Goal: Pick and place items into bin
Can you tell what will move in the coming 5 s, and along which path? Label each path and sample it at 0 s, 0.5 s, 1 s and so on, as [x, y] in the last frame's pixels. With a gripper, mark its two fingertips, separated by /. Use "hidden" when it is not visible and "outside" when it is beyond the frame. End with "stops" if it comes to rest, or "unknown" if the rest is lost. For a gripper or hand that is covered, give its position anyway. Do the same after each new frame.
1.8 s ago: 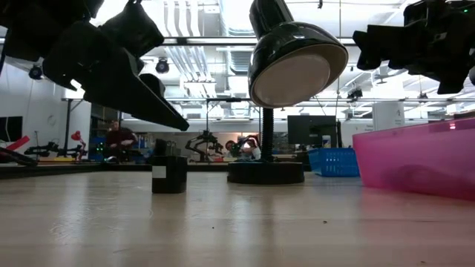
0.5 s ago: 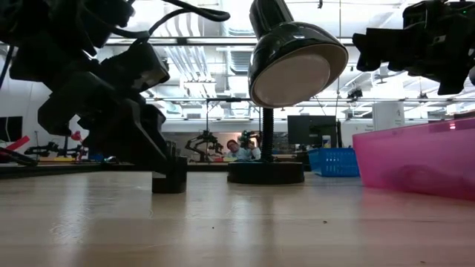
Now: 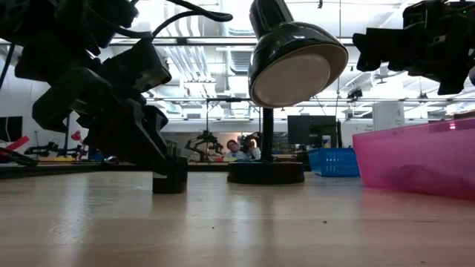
black power adapter: [170, 174] [164, 104] [183, 33] hidden hidden hidden hidden hidden hidden hidden hidden
robot's left gripper: [171, 158]/[164, 158] [166, 96]/[157, 87] [178, 23]/[166, 9] outside outside outside outside outside outside outside outside
robot's right gripper: [362, 33]/[351, 37] [362, 33]/[351, 37] [366, 34]/[354, 37] [389, 20]/[371, 19] [418, 13]/[400, 3] outside [295, 3]/outside outside outside outside outside

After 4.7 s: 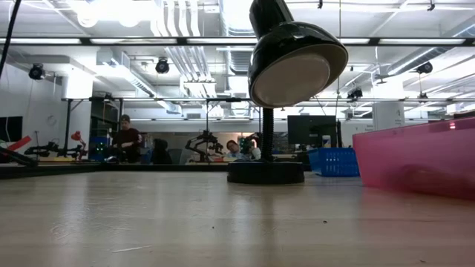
robot's right gripper: outside outside outside outside outside outside outside outside outside [303, 43]/[305, 42] [315, 93]/[316, 93]

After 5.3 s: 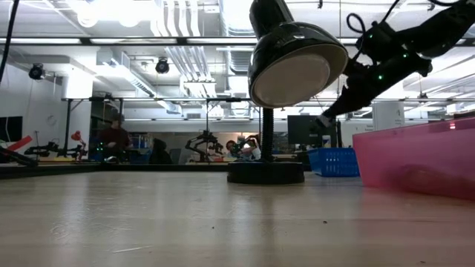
black power adapter: [319, 125] [327, 143] [335, 160] [338, 168] stops
robot's left gripper: outside outside outside outside outside outside outside outside outside [157, 6]/[157, 5] [131, 26]/[131, 26]
robot's right gripper: [322, 113]/[323, 114] [335, 142]/[337, 141] [335, 142]/[338, 142] [318, 113]/[316, 115] [333, 89]/[327, 94] [357, 64]/[353, 67] [366, 65]/[366, 65] [382, 49]/[382, 49] stops

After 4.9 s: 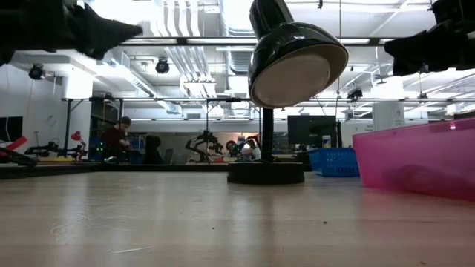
robot's left gripper: [134, 21]/[134, 21] [111, 30]/[111, 30] [117, 37]/[117, 37] [108, 60]/[108, 60] [108, 63]/[108, 63] [110, 71]/[110, 71] [111, 81]/[111, 81] [107, 44]/[107, 44] [107, 53]/[107, 53] stops
robot's right gripper: [384, 46]/[384, 46] [376, 56]/[376, 56] [375, 56]/[375, 56] [375, 62]/[375, 62] [383, 62]/[383, 62] stops

